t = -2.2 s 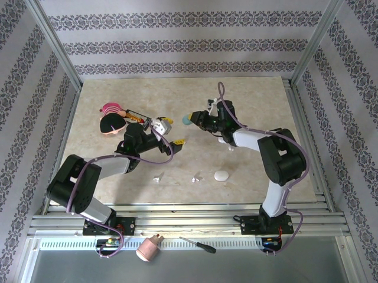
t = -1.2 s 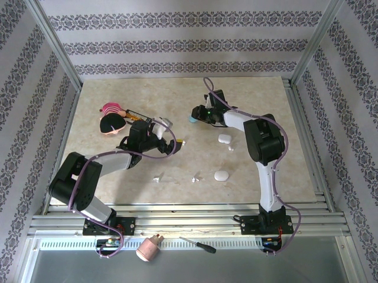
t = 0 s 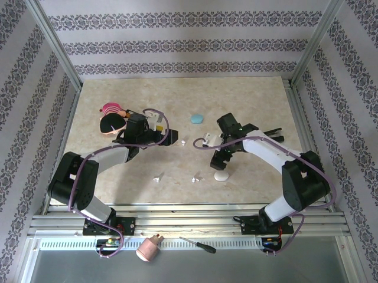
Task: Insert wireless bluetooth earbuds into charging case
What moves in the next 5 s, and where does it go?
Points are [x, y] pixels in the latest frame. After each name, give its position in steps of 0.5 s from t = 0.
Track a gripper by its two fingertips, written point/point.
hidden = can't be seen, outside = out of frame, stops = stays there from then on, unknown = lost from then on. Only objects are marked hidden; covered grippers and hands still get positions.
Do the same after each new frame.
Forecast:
white rectangular charging case: [224, 139] [224, 139] [224, 139] [224, 139] [225, 138] hidden [197, 135] [197, 135] stops
robot's left gripper: [163, 127]/[178, 132] [163, 129]/[178, 133] [163, 129]/[178, 133] [163, 130]/[178, 134] [163, 128]/[178, 133] [180, 132]/[189, 134] [190, 133]/[194, 134] [193, 134]/[195, 134] [194, 135]/[196, 135] [191, 136]/[192, 139] [193, 133]/[193, 136]
robot's right gripper: [213, 165]/[219, 148] [224, 151]/[231, 137] [224, 142]/[229, 131] [225, 144]/[228, 137] [225, 142]/[228, 136] [203, 136]/[204, 129] [197, 138]/[198, 130] [195, 139]/[196, 131] [195, 142]/[197, 127] [200, 137]/[204, 124] [199, 134]/[200, 129]

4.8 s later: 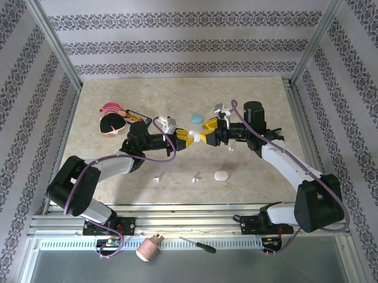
white rectangular charging case: [194, 136] [194, 133] [193, 134] [192, 137] [191, 138] [190, 138] [190, 137] [188, 136] [184, 135] [169, 130] [153, 122]
robot's left gripper: [192, 136]/[192, 138] [193, 132]/[193, 135] [190, 131]/[192, 140] [190, 137]/[191, 143] [191, 139]/[191, 142] [191, 139]/[191, 141] [190, 138]/[191, 141] [188, 139]/[189, 142] [187, 138]/[188, 141] [170, 134]/[171, 136] [151, 123]/[153, 126]
robot's right gripper: [200, 136]/[202, 128] [198, 133]/[198, 131] [197, 133]/[197, 131] [195, 137]/[195, 135] [193, 140]/[194, 137] [193, 137]/[193, 135] [192, 137]/[195, 128] [195, 126]/[204, 114] [194, 135]/[202, 122] [196, 136]/[208, 127] [188, 169]/[197, 162]

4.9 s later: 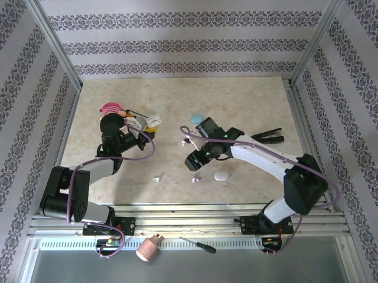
white rectangular charging case: [154, 122] [149, 122] stops
robot's right gripper: [188, 166]/[198, 158] [188, 178]/[194, 172] [190, 181]/[195, 177] [196, 178]/[200, 175] [195, 174]/[202, 171] [191, 181]/[199, 181] [190, 183]/[195, 183] [192, 183]/[195, 184] [193, 175]/[196, 174] [196, 174]/[204, 175] [192, 179]/[199, 181]

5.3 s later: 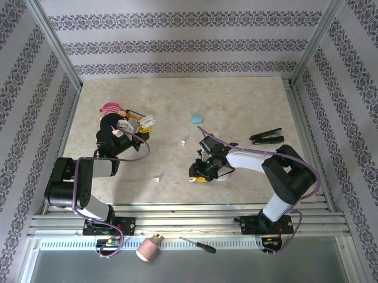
white earbud: [192, 179] [191, 179] [190, 180] [188, 178] [187, 169] [187, 164] [188, 164] [189, 165] hidden hidden hidden
robot's right gripper: [189, 178]/[196, 180] [187, 176]/[193, 178] [187, 180]/[194, 182] [184, 179]/[191, 181] [184, 169]/[191, 170] [180, 157]/[187, 158] [186, 159]/[193, 158] [184, 163]/[190, 160] [186, 165]/[189, 163] [192, 160]/[193, 159] [196, 159]/[198, 159]

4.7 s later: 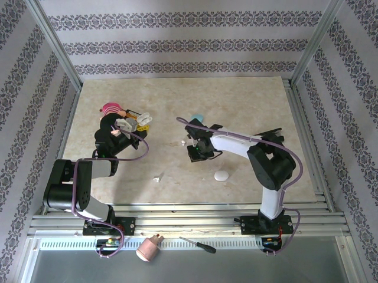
white rectangular charging case: [144, 120] [144, 120] [144, 120] [144, 120] [144, 120] [144, 120] [144, 120] [144, 120] [144, 120] [148, 121] [160, 124]
robot's left gripper: [145, 122]/[148, 125] [145, 122]/[148, 125] [145, 122]/[148, 125] [145, 122]/[148, 125] [145, 122]/[148, 125] [145, 122]/[148, 125] [145, 122]/[148, 125] [145, 122]/[148, 125] [146, 123]/[148, 125] [147, 123]/[149, 126] [162, 128]/[164, 131]
robot's right gripper: [193, 160]/[195, 159] [197, 158]/[202, 159] [196, 152]/[205, 151] [193, 155]/[200, 151] [193, 159]/[199, 155] [195, 160]/[199, 158] [195, 160]/[199, 158] [194, 159]/[199, 158] [195, 158]/[198, 158] [199, 153]/[201, 152] [196, 133]/[199, 131]

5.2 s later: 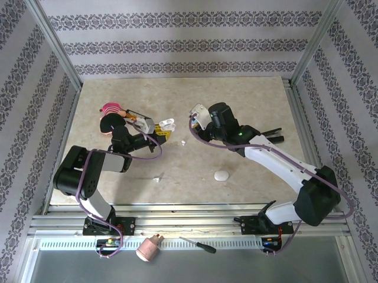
white rectangular charging case: [167, 126] [175, 130] [177, 133] [177, 133] [176, 133] [172, 130] [164, 123] [146, 115] [140, 114] stops
white earbud: hidden hidden hidden hidden hidden hidden [168, 124] [150, 115] [145, 114] stops
robot's left gripper: [169, 128]/[170, 131] [177, 133]/[178, 136] [178, 136]/[179, 139] [178, 136]/[179, 139] [178, 136]/[179, 139] [178, 135]/[179, 138] [163, 125]/[164, 128] [146, 118]/[148, 120] [141, 117]/[144, 119] stops
robot's right gripper: [194, 128]/[196, 125] [187, 127]/[188, 124] [181, 130]/[181, 127] [182, 132]/[182, 130] [183, 135]/[183, 132] [183, 140]/[185, 130] [187, 138]/[194, 126] [165, 175]/[170, 162] [155, 183]/[160, 167] [157, 180]/[162, 165] [163, 178]/[169, 163]

